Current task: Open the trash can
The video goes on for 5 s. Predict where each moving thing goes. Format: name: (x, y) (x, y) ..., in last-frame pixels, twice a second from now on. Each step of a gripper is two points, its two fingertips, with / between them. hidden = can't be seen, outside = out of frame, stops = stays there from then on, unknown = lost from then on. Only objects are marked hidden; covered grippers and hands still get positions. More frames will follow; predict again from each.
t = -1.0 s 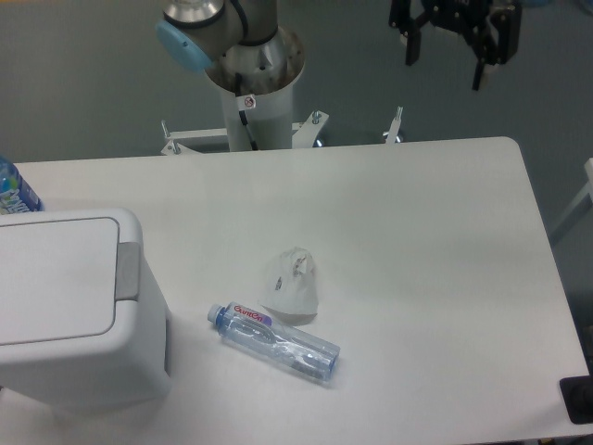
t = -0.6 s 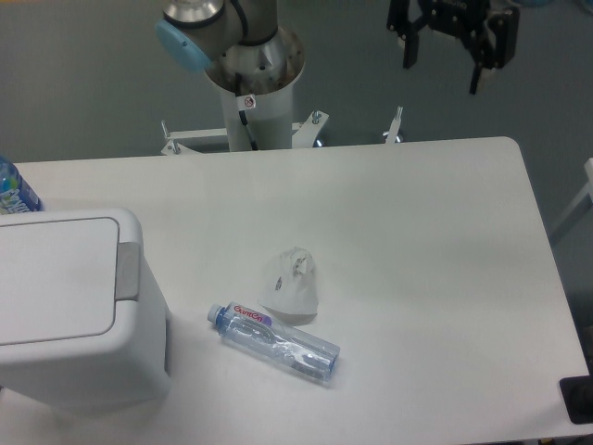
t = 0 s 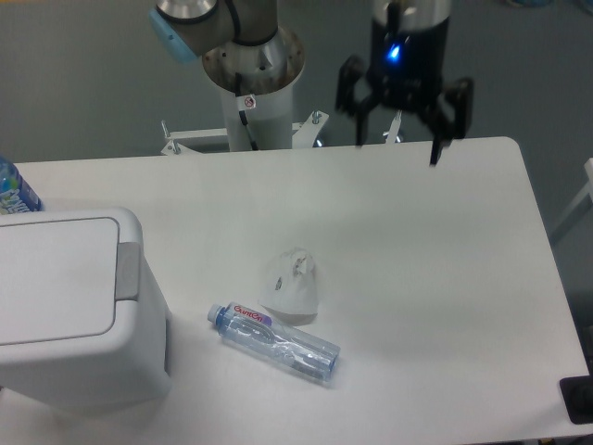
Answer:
gripper: (429, 146)/(362, 127) (388, 195)/(312, 189) (284, 244)/(209, 248) (224, 262)/(149, 265) (200, 270)/(125, 271) (202, 272)/(128, 273) (202, 272)/(129, 274) (202, 274)/(130, 275) (203, 276)/(131, 277) (204, 272)/(128, 273) (310, 254)/(233, 263)

